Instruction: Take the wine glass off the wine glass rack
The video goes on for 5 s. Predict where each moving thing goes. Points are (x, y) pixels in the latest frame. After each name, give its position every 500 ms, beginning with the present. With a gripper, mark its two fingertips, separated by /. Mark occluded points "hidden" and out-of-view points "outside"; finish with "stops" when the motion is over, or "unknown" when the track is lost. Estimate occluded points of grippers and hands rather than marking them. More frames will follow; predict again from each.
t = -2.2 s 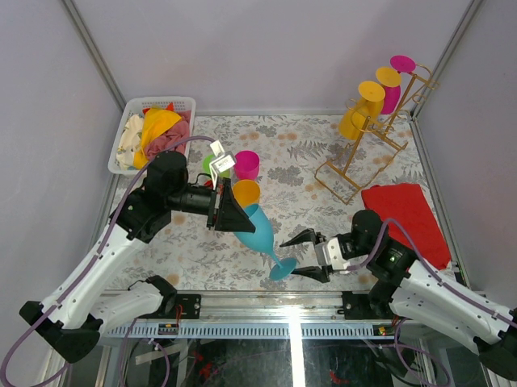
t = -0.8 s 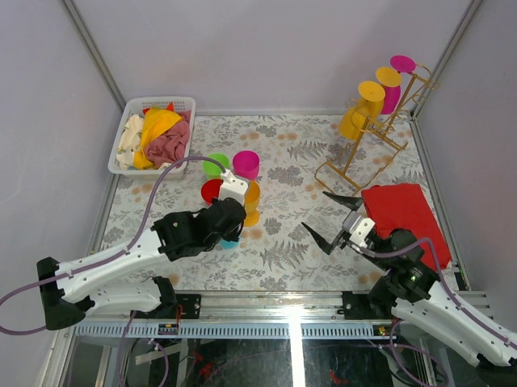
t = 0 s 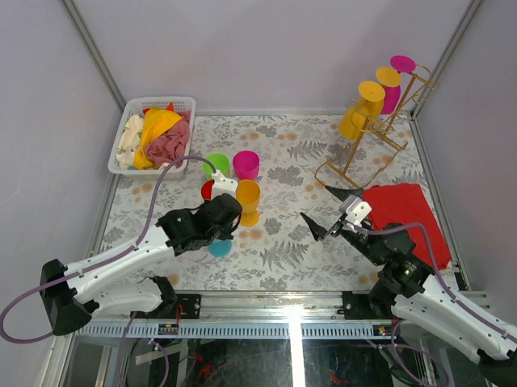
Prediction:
robot's left gripper: (228, 225)/(228, 225) (226, 224)/(226, 224) (225, 222)/(227, 223) (225, 220)/(229, 221) (223, 212)/(232, 213) (208, 201)/(237, 203) (203, 201)/(234, 202) stops
robot's right gripper: (301, 211)/(324, 187) (301, 210)/(325, 186) (302, 210)/(325, 187) (302, 210)/(325, 186) (302, 205)/(326, 180) (320, 119)/(359, 108) (342, 99)/(375, 98) (372, 87)/(397, 98) (380, 86)/(396, 98) (377, 90)/(389, 100) (378, 89)/(387, 97)

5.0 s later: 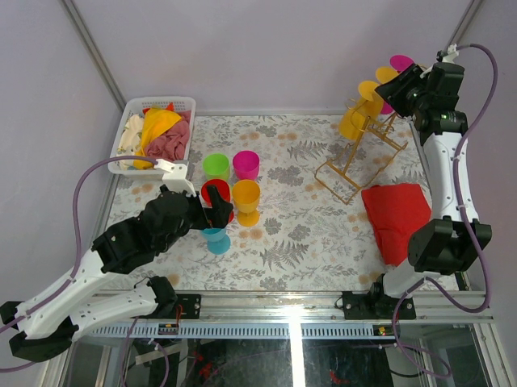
yellow plastic wine glass: (359, 110) (361, 110) (366, 110) (370, 109) (366, 108) (364, 106) (363, 103) (359, 99) (354, 92) (345, 84) (321, 90)
robot's right gripper: (378, 89)/(386, 97) (376, 92)/(382, 98) (378, 91)/(378, 92) (377, 92)/(377, 92) (380, 88)/(380, 88) (381, 85)/(381, 85) (380, 86)/(380, 86) (376, 82)/(376, 82) (370, 71)/(370, 71) (360, 62)/(360, 62) (336, 72)/(336, 72)

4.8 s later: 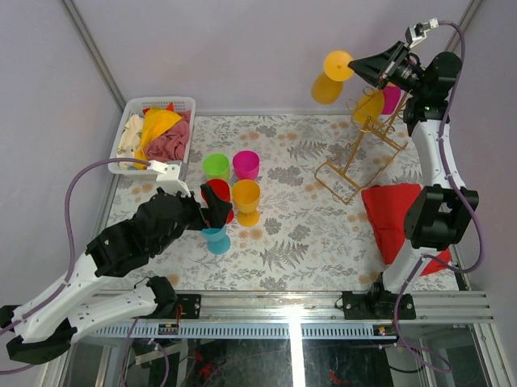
yellow plastic wine glass: (332, 78) (299, 114) (300, 177) (304, 213) (302, 228) (303, 234) (301, 232) (290, 202) (287, 189) stops
robot's left gripper: (202, 204)/(231, 204) (207, 204)/(234, 204) (221, 211)/(238, 211) (265, 224)/(278, 225) (286, 232)/(295, 235) (300, 239)/(302, 240) (299, 239)/(299, 239) (294, 215)/(294, 215) (288, 198)/(288, 198) stops
robot's right gripper: (348, 64)/(348, 64) (313, 104)/(313, 104) (312, 177)/(312, 177) (314, 213)/(314, 213) (315, 225)/(315, 225) (317, 234)/(317, 234) (316, 234)/(316, 233) (310, 219)/(312, 212) (306, 211)/(307, 201) (301, 206)/(301, 199) (294, 202)/(294, 200)

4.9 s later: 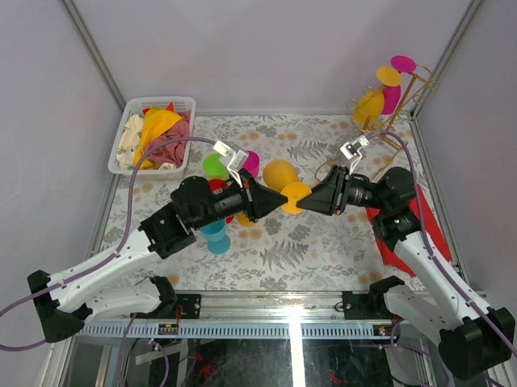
yellow plastic wine glass: (286, 185) (287, 186) (291, 181) (286, 202) (280, 222) (282, 228) stops
robot's left gripper: (288, 197)/(288, 197) (286, 195)/(287, 196) (265, 182)/(284, 195) (251, 180)/(274, 189) (257, 181)/(280, 186) (270, 193)/(288, 200) (279, 204)/(292, 210) (282, 208)/(289, 213) (283, 211)/(288, 216) (282, 212)/(287, 220) (279, 218)/(282, 226)
robot's right gripper: (297, 203)/(297, 200) (293, 202)/(293, 202) (291, 212)/(291, 212) (297, 242)/(297, 242) (299, 260)/(299, 260) (301, 263)/(301, 263) (302, 263)/(302, 263) (302, 263)/(302, 263) (301, 261)/(301, 261) stops

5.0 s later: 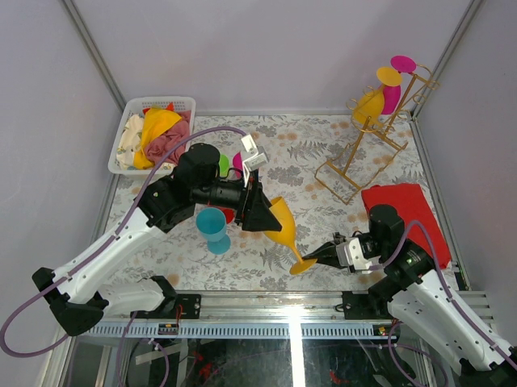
yellow plastic wine glass: (283, 231) (282, 231) (282, 230) (281, 227) (280, 226) (276, 227) (265, 229) (253, 231) (252, 231) (250, 233) (248, 233)
robot's left gripper: (279, 218)/(282, 226) (280, 221)/(281, 223) (278, 222)/(278, 222) (278, 223)/(278, 223) (278, 222)/(278, 222) (278, 220)/(278, 220) (280, 230)/(280, 230) (263, 233)/(263, 233) (264, 232)/(264, 232) (263, 233)/(263, 233) (260, 233)/(260, 233)
robot's right gripper: (302, 259)/(302, 259) (302, 260)/(302, 260) (301, 256)/(301, 256) (303, 255)/(301, 244) (306, 255)/(305, 237) (317, 242)/(324, 218) (337, 184)/(365, 170) (325, 182)/(352, 173) (332, 181)/(360, 173) stops

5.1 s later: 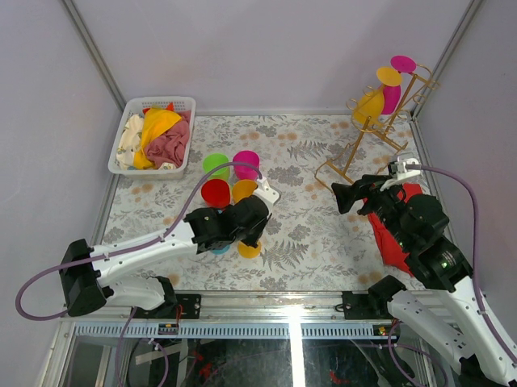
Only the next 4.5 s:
robot's left gripper: (258, 231)/(261, 233) (253, 217)/(269, 227) (233, 192)/(259, 202) (223, 196)/(249, 203) (224, 198)/(249, 205) (217, 195)/(243, 200) (200, 189)/(227, 192) (200, 191)/(227, 194) stops
robot's right gripper: (333, 183)/(362, 175) (333, 184)/(362, 176) (341, 151)/(375, 142) (365, 99)/(401, 101) (403, 75)/(424, 92) (395, 76)/(412, 92) (398, 64)/(412, 79) (393, 72)/(402, 83) (390, 73)/(397, 83) (395, 72)/(396, 74)

